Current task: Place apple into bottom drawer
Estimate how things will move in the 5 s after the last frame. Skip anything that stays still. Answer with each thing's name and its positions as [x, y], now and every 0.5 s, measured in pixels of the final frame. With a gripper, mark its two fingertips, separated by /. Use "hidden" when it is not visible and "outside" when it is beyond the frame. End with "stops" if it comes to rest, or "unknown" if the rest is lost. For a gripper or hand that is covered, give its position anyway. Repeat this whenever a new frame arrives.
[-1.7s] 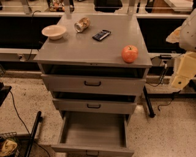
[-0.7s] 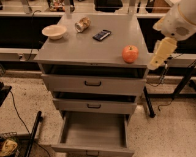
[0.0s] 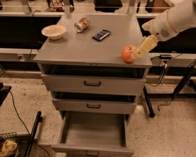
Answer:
red apple: [130, 54] [130, 54] [130, 54] [130, 53] [132, 50] [130, 52] [122, 67] [120, 75] [113, 91] [105, 109] [100, 119]
robot gripper: [133, 57]/[142, 27] [127, 58]/[139, 32] [125, 59]/[136, 39] [124, 58]/[132, 45] [126, 56]/[133, 43] [125, 59]/[131, 45] [117, 76]/[121, 59] [116, 84]/[119, 68] [109, 98]/[113, 83] [100, 116]/[105, 101] [96, 126]/[101, 111]

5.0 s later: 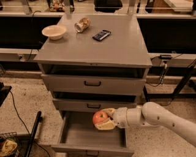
red apple: [100, 119] [100, 119] [101, 120] [102, 122] [105, 125] [109, 128] [113, 132] [114, 132] [111, 132] [109, 132] [108, 132]
robot gripper: [96, 126]/[101, 111] [96, 125]/[101, 111] [97, 127]/[101, 113] [98, 129]/[102, 115] [101, 131]/[105, 119] [105, 135]/[109, 122] [110, 138]/[114, 125] [110, 138]/[114, 126] [107, 138]/[111, 126] [105, 138]/[109, 126] [104, 137]/[108, 126]

